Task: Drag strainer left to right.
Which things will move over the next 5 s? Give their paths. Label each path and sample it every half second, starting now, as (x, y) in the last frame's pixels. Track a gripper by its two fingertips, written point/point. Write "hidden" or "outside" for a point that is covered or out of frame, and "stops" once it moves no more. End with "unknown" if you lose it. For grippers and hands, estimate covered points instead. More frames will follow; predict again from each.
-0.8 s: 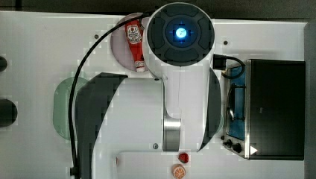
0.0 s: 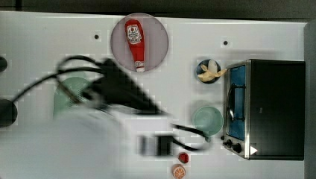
green oval strainer: (76, 108) (76, 108) (76, 108) (76, 108) (76, 108) (80, 107) (86, 108) (100, 108) (119, 108) (139, 107) (156, 107)
gripper: (145, 123)/(116, 92) (88, 123)/(71, 100) (67, 122)/(58, 98) (62, 115)/(62, 93) (89, 119)/(89, 100) (96, 114)/(97, 94) (102, 118)/(102, 98) (118, 118)/(120, 98) (138, 114)/(139, 95) (161, 116)/(164, 97) (170, 114)/(172, 95)

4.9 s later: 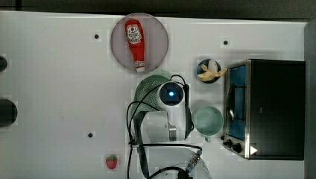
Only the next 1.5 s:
green oval strainer: (155, 107) (160, 107) (165, 106) (170, 106)
gripper: (167, 115)/(169, 96) (178, 115)/(180, 96) (184, 112)/(180, 92) (189, 104)/(179, 77)

